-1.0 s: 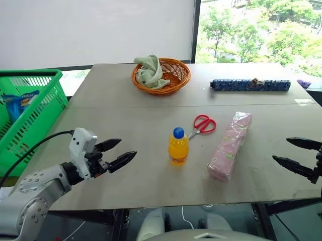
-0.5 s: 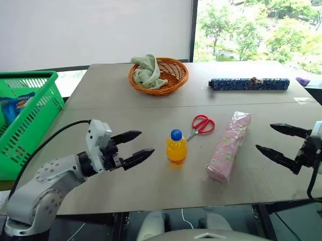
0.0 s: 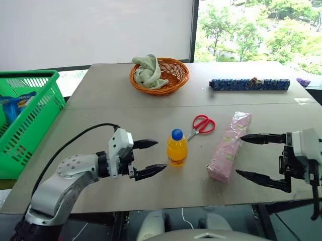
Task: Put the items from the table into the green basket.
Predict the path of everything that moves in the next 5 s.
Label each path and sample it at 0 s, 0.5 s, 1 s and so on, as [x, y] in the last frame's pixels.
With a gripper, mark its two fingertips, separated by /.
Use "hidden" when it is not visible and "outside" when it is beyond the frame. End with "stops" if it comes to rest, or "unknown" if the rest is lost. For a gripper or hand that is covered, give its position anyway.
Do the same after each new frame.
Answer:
orange juice bottle with blue cap: [177, 148] [174, 147] [131, 128] [9, 78] [11, 111] [25, 134] [16, 146] [4, 162] hidden hidden [7, 152]
red-handled scissors: [201, 127] [199, 127] [195, 127] [205, 128] [212, 130] [209, 129] [202, 126] [194, 122] [182, 119] [124, 113] [113, 115]
long pink tissue pack: [229, 147] [228, 146] [223, 145] [233, 150] [238, 155] [235, 152] [230, 148] [223, 141] [218, 139] [218, 140] [229, 143]
left gripper: [158, 142]/[167, 165] [174, 137]/[182, 156] [134, 120]/[143, 131] [5, 62]/[11, 74] [6, 74]/[5, 87] [49, 64]/[45, 79] [155, 98]/[170, 105] [192, 119]/[199, 123] [185, 112]/[189, 115] [127, 106]/[131, 109] [124, 98]/[138, 105]
right gripper: [240, 138]/[235, 170] [235, 137]/[230, 171] [208, 118]/[200, 149] [137, 67]/[124, 96] [116, 63]/[106, 96] [139, 61]/[125, 89] [208, 83]/[192, 103] [248, 117]/[232, 136] [250, 119]/[233, 138] [225, 114]/[212, 138] [226, 116]/[213, 139]

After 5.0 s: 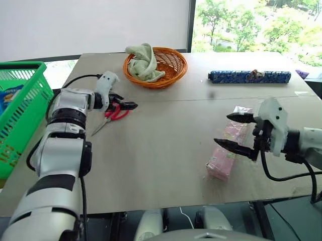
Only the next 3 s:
orange juice bottle with blue cap: [7, 152] hidden hidden hidden hidden [24, 135] [11, 141]
red-handled scissors: [113, 115] [101, 121] [94, 124] [90, 126] [104, 119] [123, 112] [119, 112]
long pink tissue pack: [229, 143] [219, 140] [218, 138] [200, 133] [133, 113] [23, 79] [4, 45]
left gripper: [124, 98]/[138, 105] [206, 129]/[215, 134] [213, 135]/[223, 145] [193, 133]/[200, 139] [146, 127]/[155, 130] outside outside
right gripper: [226, 116]/[213, 139] [266, 134]/[250, 156] [269, 136]/[251, 159] [251, 129]/[236, 152] [186, 103]/[176, 128] [139, 62]/[123, 89] [123, 45]/[104, 73]

